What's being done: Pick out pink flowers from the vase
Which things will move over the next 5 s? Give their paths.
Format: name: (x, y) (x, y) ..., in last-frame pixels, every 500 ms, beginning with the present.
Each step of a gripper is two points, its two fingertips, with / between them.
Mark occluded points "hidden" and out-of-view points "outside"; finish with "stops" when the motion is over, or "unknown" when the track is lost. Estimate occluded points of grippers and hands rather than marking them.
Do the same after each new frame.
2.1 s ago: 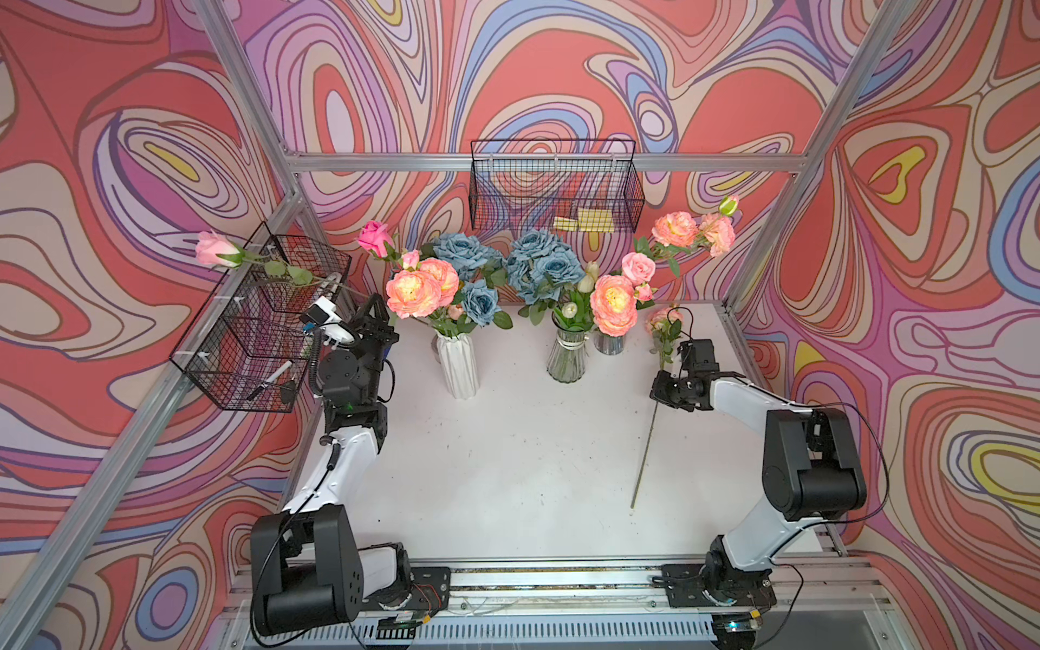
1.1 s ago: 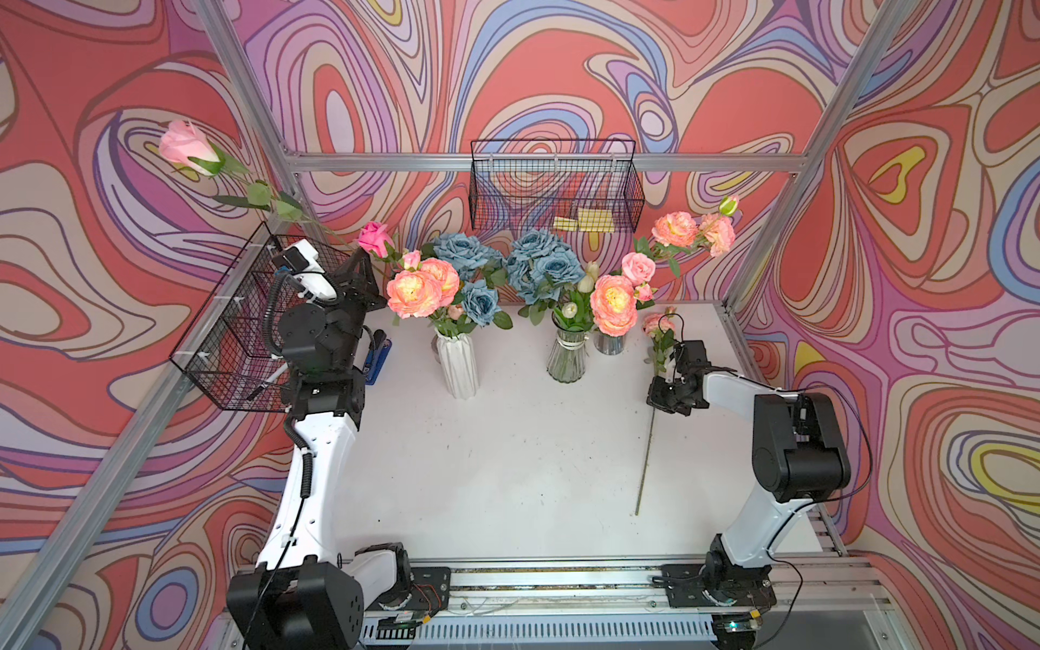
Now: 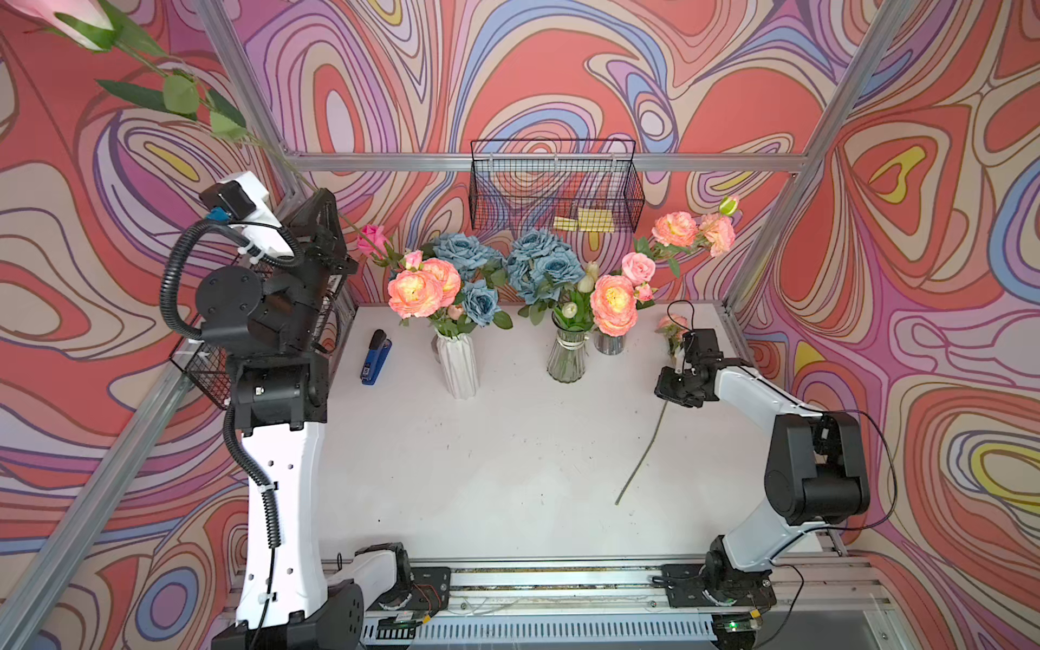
pale pink rose: (182, 101) (209, 124) (236, 147) (292, 189) (366, 244) (414, 253) (473, 263) (532, 280) (577, 296) (588, 297) (589, 299)
robot's left gripper: (326, 192)/(328, 192) (292, 172)/(295, 172) (307, 233)/(310, 233) (397, 299)/(399, 299) (428, 330)/(429, 331) (448, 334)/(449, 335) (510, 351)/(511, 352) (541, 363)/(541, 364) (574, 376)/(575, 377) (586, 377)/(587, 379) (586, 374)/(588, 379)
robot's right gripper: (656, 390)/(670, 395) (658, 379)/(681, 387) (658, 359)/(682, 371) (658, 360)/(681, 371) (647, 361)/(663, 363) (628, 365)/(637, 357) (611, 359)/(618, 347) (602, 355)/(605, 342) (580, 362)/(581, 351) (572, 357)/(573, 354) (572, 353)/(573, 351)

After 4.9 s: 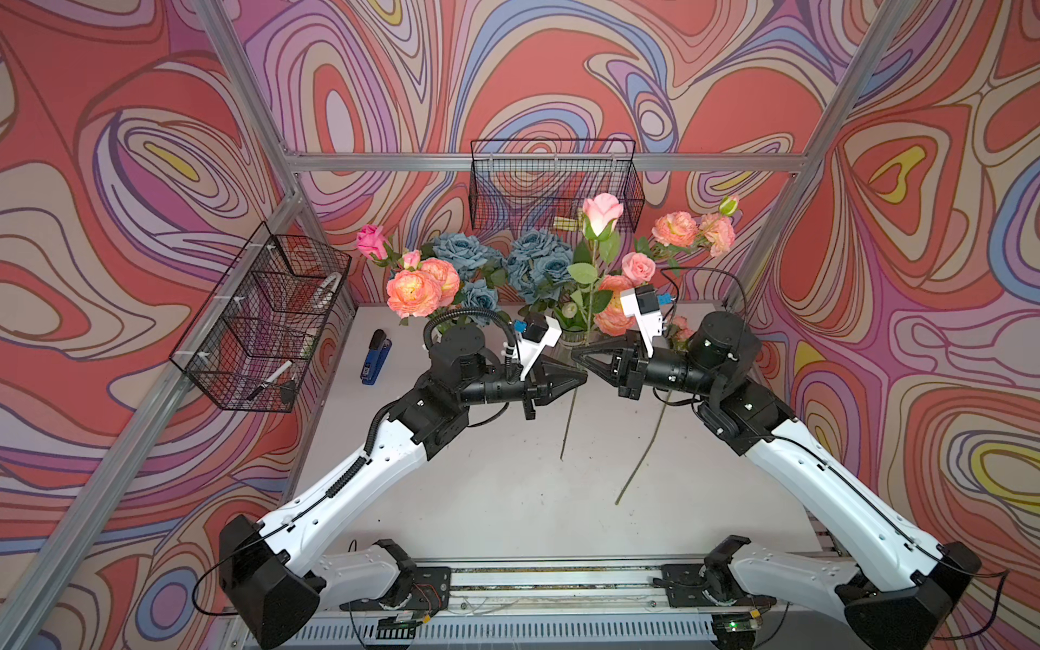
pale pink rose: (588, 297) (590, 304) (627, 293) (689, 277) (736, 279) (756, 301) (770, 322) (747, 356) (707, 376) (684, 387) (679, 388)
robot's left gripper: (587, 376)/(587, 378) (573, 354)/(591, 388) (534, 359)/(566, 392) (477, 370)/(521, 387) (418, 370)/(469, 370) (411, 356)/(456, 354) (414, 357)/(456, 357) (422, 345)/(450, 345) (432, 334)/(457, 337) (438, 327)/(449, 328) (439, 321)/(450, 322)
robot's right gripper: (572, 353)/(572, 352) (574, 356)/(575, 355) (605, 344)/(606, 343) (663, 323)/(665, 323) (702, 322)/(705, 322) (729, 331)/(731, 331) (735, 339)/(737, 340) (723, 372)/(725, 373) (690, 383)/(691, 384) (670, 389)/(671, 390) (666, 394)/(668, 395)

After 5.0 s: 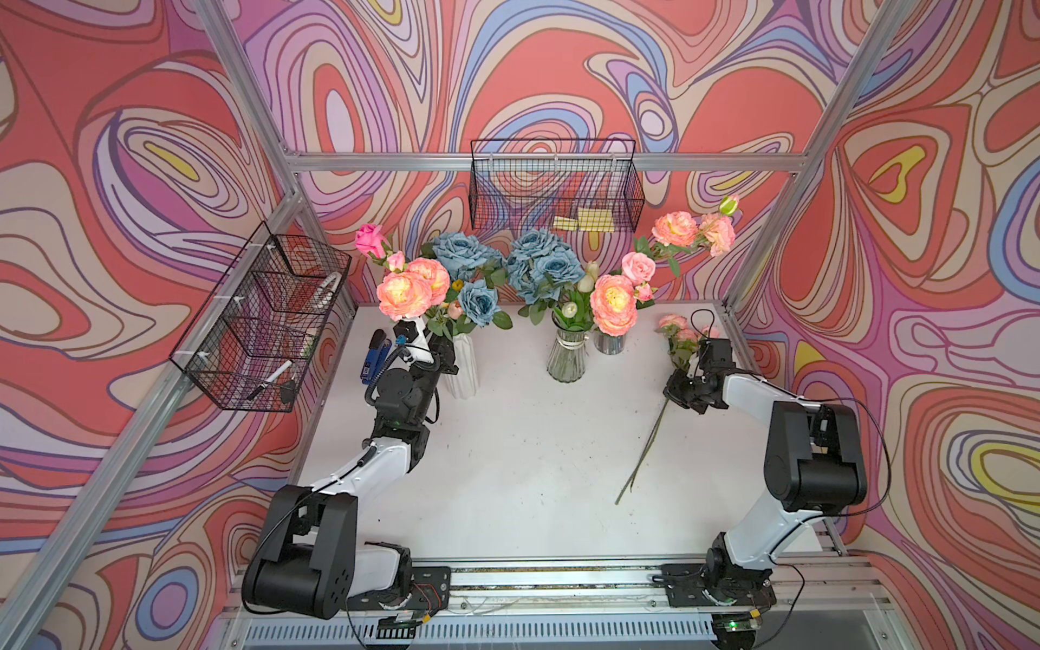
peach-pink peony stem: (422, 302) (413, 296) (409, 296) (411, 301) (410, 300) (408, 297) (400, 288) (396, 281) (398, 273) (405, 246) (412, 208)
robot's left gripper: (439, 321)/(450, 322) (442, 320)/(445, 320) (441, 322)/(445, 322) (438, 322)/(446, 323) (437, 320)/(439, 320) (436, 314)/(439, 314) (435, 308)/(436, 308) (432, 301)/(434, 301) (433, 294)/(435, 294) (435, 269)/(437, 269) (449, 255)/(451, 256)
robot's right gripper: (666, 394)/(668, 395) (660, 397)/(662, 398) (662, 397)/(667, 400) (666, 386)/(677, 392) (665, 386)/(676, 392) (665, 376)/(676, 382) (664, 371)/(675, 378) (662, 368)/(673, 375) (657, 361)/(672, 371) (650, 329)/(664, 342) (652, 319)/(658, 328)

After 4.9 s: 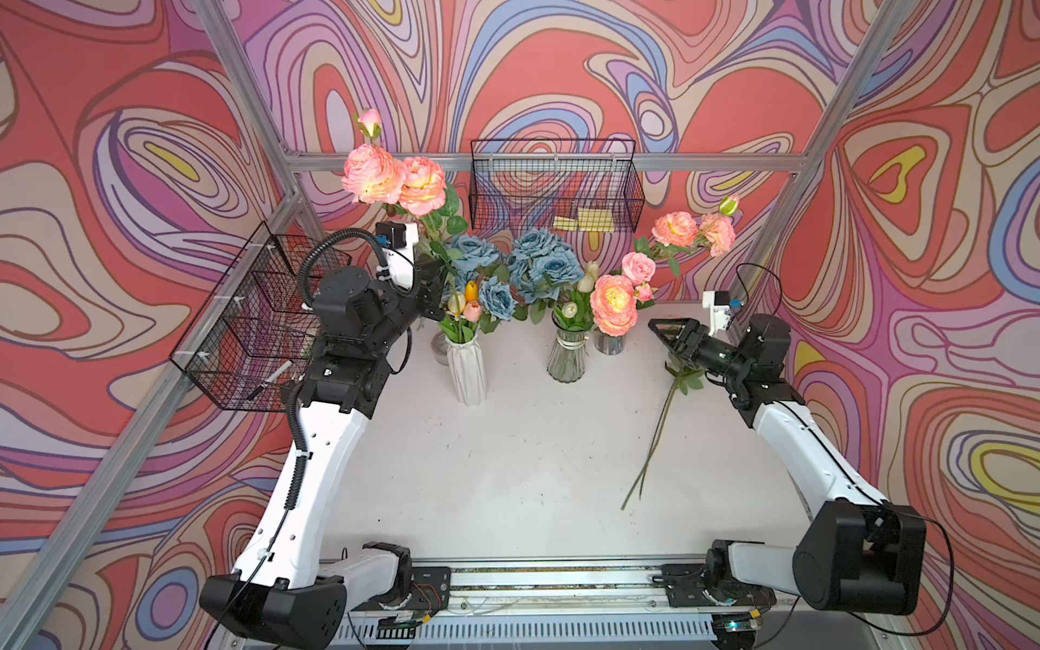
peach-pink peony stem: (414, 214) (405, 184) (387, 161) (385, 156) (416, 156) (465, 182) (509, 218) (533, 238) (544, 249) (551, 260) (567, 264)
robot's left gripper: (447, 259)/(450, 260) (446, 239)/(448, 239) (437, 218)/(439, 219) (446, 218)/(448, 219) (476, 220)/(478, 222) (505, 235)/(505, 236) (546, 272)/(546, 273) (551, 284)/(552, 285) (562, 291)/(562, 292) (565, 297)/(567, 299) (549, 302)/(568, 320)
robot's right gripper: (650, 322)/(658, 332) (656, 310)/(660, 317) (662, 300)/(662, 306) (680, 290)/(674, 288) (680, 284)/(672, 274) (621, 295)/(615, 279) (579, 317)/(578, 301) (565, 329)/(564, 314) (561, 331)/(561, 323) (561, 332)/(561, 331) (575, 334)/(575, 333)

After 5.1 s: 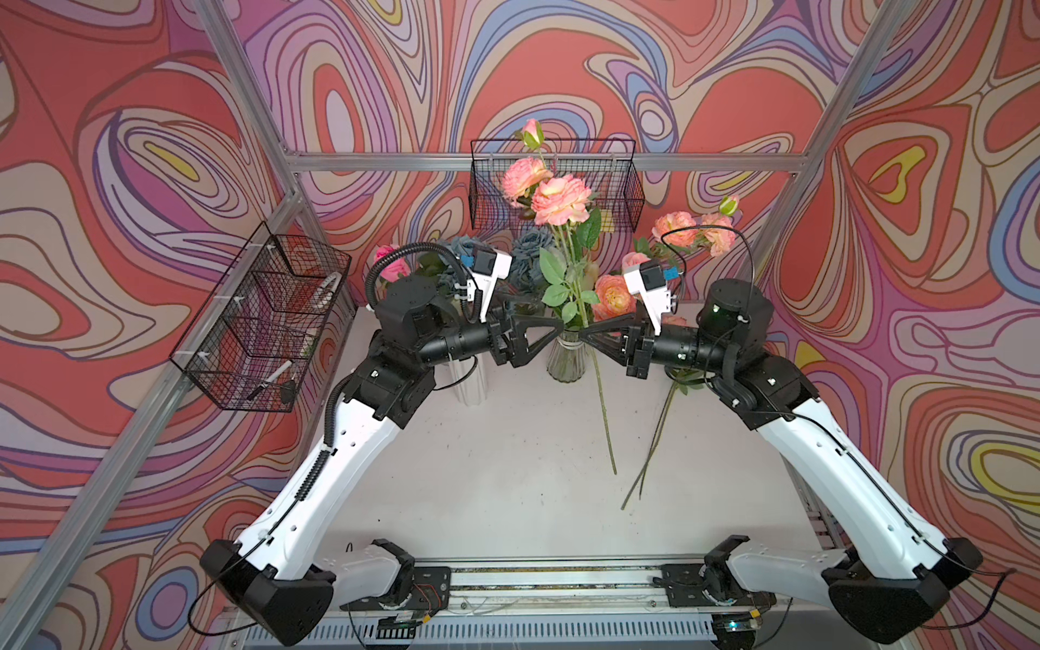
peach-pink peony stem: (570, 265) (606, 254) (665, 243) (723, 247) (764, 266) (750, 309) (728, 335) (698, 360) (681, 372) (676, 376) (673, 382)
robot's left gripper: (543, 305)/(564, 325) (529, 331)/(556, 352) (513, 358)/(544, 374) (478, 367)/(515, 381) (456, 363)/(492, 371) (458, 354)/(482, 360) (460, 355)/(478, 360) (461, 342)/(477, 347) (471, 340)/(480, 343) (463, 339)/(475, 342) (466, 329)/(477, 332)
robot's right gripper: (580, 333)/(581, 332) (610, 321)/(611, 320) (656, 303)/(658, 302) (698, 300)/(701, 300) (737, 314)/(740, 314) (729, 346)/(731, 347) (714, 356)/(716, 357) (692, 368)/(693, 369) (675, 376)/(676, 376) (670, 378)/(671, 379) (667, 383)/(669, 383)

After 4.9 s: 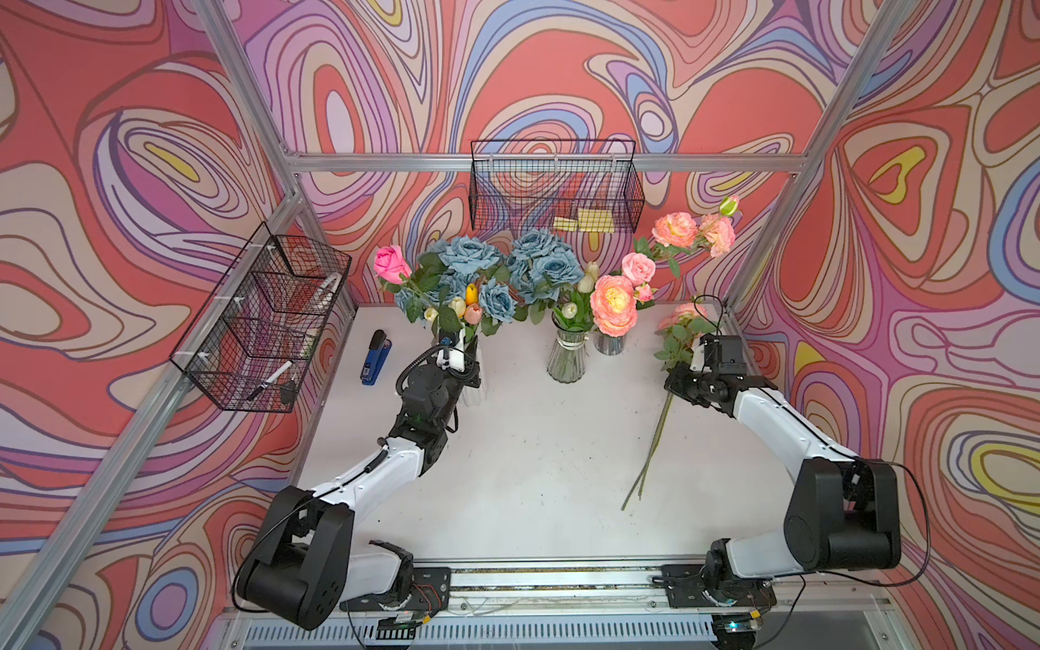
peach-pink peony stem: (674, 380) (671, 387) (670, 387) (666, 384) (655, 383) (643, 388) stops
pink tulip: (471, 328) (471, 328) (470, 328) (466, 318) (466, 316) (465, 317) (465, 315) (466, 310) (466, 298) (465, 277) (460, 249)
robot's left gripper: (465, 334)/(476, 336) (467, 328)/(473, 329) (468, 328)/(470, 328) (469, 314)/(471, 315) (466, 315)/(473, 317) (464, 317)/(467, 318) (464, 313)/(468, 314) (465, 307)/(466, 307) (463, 296)/(464, 296) (463, 274)/(464, 275) (457, 250)/(458, 251)
robot's right gripper: (668, 380)/(670, 381) (665, 392)/(666, 392) (661, 395)/(664, 396) (657, 393)/(668, 398) (655, 391)/(666, 397) (654, 391)/(665, 396) (653, 389)/(663, 394) (652, 387)/(662, 392) (654, 358)/(664, 364) (661, 318)/(670, 323) (658, 307)/(663, 302)

